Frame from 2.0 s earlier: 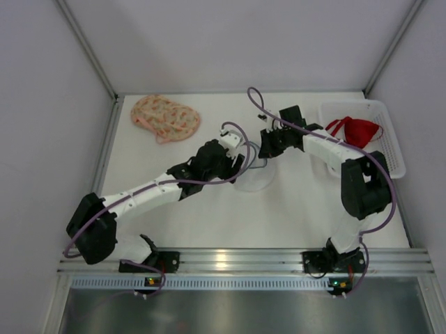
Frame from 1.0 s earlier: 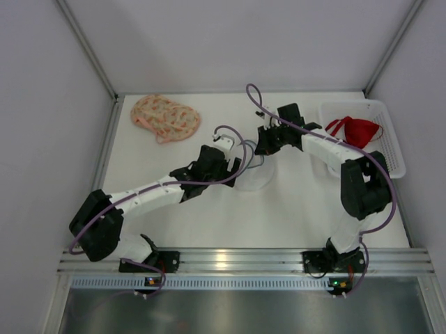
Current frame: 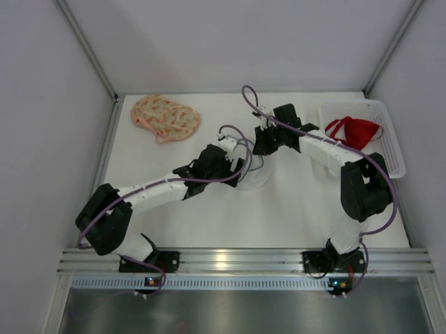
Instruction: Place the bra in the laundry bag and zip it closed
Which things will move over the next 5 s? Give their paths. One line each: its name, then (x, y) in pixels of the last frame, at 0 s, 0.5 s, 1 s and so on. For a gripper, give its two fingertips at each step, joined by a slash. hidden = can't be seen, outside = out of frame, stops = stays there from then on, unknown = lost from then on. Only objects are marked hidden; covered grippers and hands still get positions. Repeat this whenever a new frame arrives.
white mesh laundry bag: (252, 165) (252, 164) (247, 161) (235, 160) (232, 164) (232, 166) (232, 166) (232, 166) (232, 164) (229, 159) (226, 147)
robot's left gripper: (221, 165)/(241, 175) (227, 170)/(243, 178) (229, 165)/(229, 165) (196, 152)/(196, 152) (183, 163)/(197, 155) (192, 152)/(213, 145) (209, 164)/(229, 162) (216, 169)/(231, 166) (226, 168)/(226, 168) (221, 151)/(221, 151) (211, 140)/(211, 140)
robot's right gripper: (253, 153)/(253, 153) (252, 153)/(252, 153) (253, 151)/(253, 151) (255, 153)/(255, 153) (254, 152)/(255, 151) (250, 150)/(257, 147) (256, 137)/(269, 132) (254, 144)/(268, 139) (252, 147)/(265, 142) (255, 152)/(255, 151) (254, 135)/(254, 135)

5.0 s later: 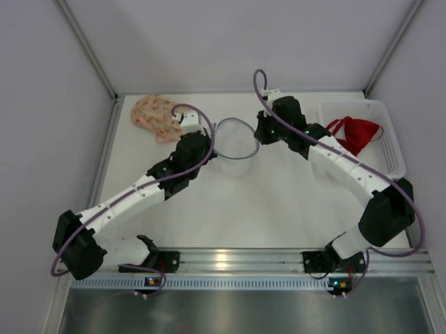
red bra: (350, 141) (350, 141) (350, 141) (350, 141) (350, 141) (350, 141) (350, 141) (351, 135) (352, 127) (352, 119) (345, 113)
white mesh laundry bag: (226, 147) (219, 148) (221, 160) (220, 167) (216, 168) stops
robot's left gripper: (211, 140)/(211, 140) (200, 141)/(200, 141) (205, 160)/(205, 160) (203, 152)/(219, 151) (201, 142)/(219, 142) (206, 146)/(223, 146) (206, 147)/(224, 148) (208, 143)/(226, 143) (218, 127)/(236, 128) (263, 112)/(278, 118) (298, 120)/(310, 133)
robot's right gripper: (254, 135)/(254, 135) (251, 135)/(251, 135) (254, 149)/(254, 149) (243, 141)/(262, 136) (346, 114)/(370, 124) (353, 139)/(373, 152) (349, 139)/(362, 149) (350, 141)/(350, 141) (358, 116)/(358, 116) (353, 113)/(353, 113) (341, 112)/(341, 112)

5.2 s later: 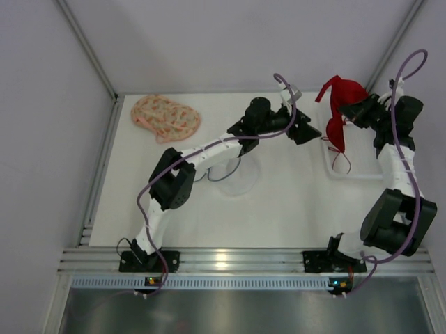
red bra: (343, 111) (335, 102) (335, 100) (319, 107) (297, 112) (273, 113) (266, 120) (264, 131) (262, 138) stops
robot's left gripper: (311, 118)/(322, 132) (329, 110)/(339, 128) (333, 107)/(341, 119) (333, 108)/(333, 108) (304, 85)/(305, 85) (269, 89)/(269, 90) (267, 95)/(267, 95) (256, 96)/(266, 99) (231, 98)/(251, 101) (218, 99)/(236, 99) (236, 108)/(247, 100)
robot's right gripper: (340, 108)/(340, 108) (330, 101)/(330, 101) (329, 101)/(329, 101) (329, 101)/(334, 102) (334, 96)/(350, 101) (283, 129)/(296, 121) (260, 123)/(268, 115) (257, 119)/(257, 119) (259, 125)/(259, 125) (260, 129)/(260, 129) (260, 133)/(260, 133)

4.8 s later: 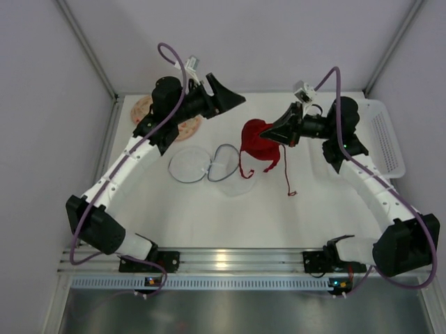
red bra: (261, 142) (260, 138) (259, 133) (258, 129) (246, 120) (240, 116) (240, 129) (236, 128) (231, 133) (225, 135) (218, 127)
robot's left gripper: (231, 103)/(244, 97) (249, 117)/(259, 106) (267, 117)/(267, 117) (262, 106)/(262, 106) (249, 93)/(250, 93) (245, 87)/(245, 88) (246, 101)/(246, 102) (243, 101)/(243, 101) (230, 120)/(230, 120) (222, 125)/(222, 126) (224, 104)/(224, 104)
robot's right gripper: (259, 133)/(259, 133) (260, 133)/(260, 133) (260, 135)/(260, 135) (261, 135)/(261, 135) (261, 128)/(261, 127) (271, 142)/(280, 124) (257, 138)/(264, 118) (240, 144)/(240, 125) (239, 128)/(239, 128) (246, 141)/(235, 131) (261, 112)/(255, 104)

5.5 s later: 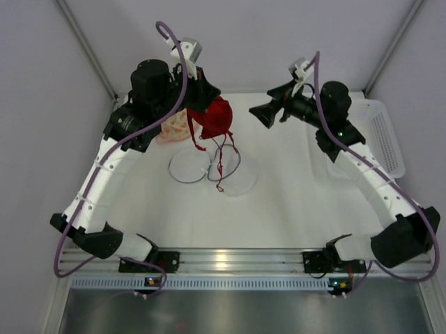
red bra: (212, 120) (210, 116) (205, 112) (197, 110) (194, 114) (196, 121) (195, 122) (192, 121) (190, 122) (191, 126) (202, 134)
robot's left gripper: (219, 90)/(219, 90) (213, 83)/(213, 83) (204, 81)/(204, 81) (191, 77)/(192, 77) (186, 79)/(186, 79) (194, 86)/(194, 86) (197, 86)/(198, 86) (201, 86)/(201, 86) (199, 87)/(199, 87) (194, 90)/(194, 90) (199, 106)/(200, 107)
robot's right gripper: (249, 109)/(266, 93) (225, 136)/(244, 119) (209, 137)/(233, 122) (204, 143)/(228, 126) (231, 116)/(257, 100) (211, 120)/(231, 97) (201, 133)/(216, 109) (189, 126)/(209, 109) (186, 123)/(207, 110) (187, 115)/(196, 110) (208, 114)/(210, 110)

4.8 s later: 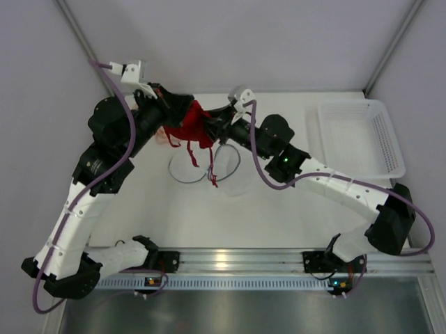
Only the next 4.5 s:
red bra: (192, 127) (214, 148) (216, 146) (218, 146) (220, 146) (219, 144) (210, 134) (213, 134) (217, 136) (219, 137)
robot's left gripper: (191, 95)/(192, 95) (196, 114)/(212, 122) (205, 119)/(220, 131) (207, 123)/(221, 133) (216, 127)/(223, 132) (217, 129)/(217, 129) (208, 114)/(208, 114) (211, 117)/(211, 117) (211, 118)/(212, 118) (213, 121)/(226, 137)
robot's right gripper: (196, 118)/(199, 113) (209, 123)/(210, 120) (210, 121)/(211, 118) (209, 122)/(210, 119) (211, 122)/(212, 119) (211, 123)/(214, 116) (219, 140)/(232, 117) (218, 133)/(231, 112) (224, 113)/(224, 113) (227, 115)/(227, 115)

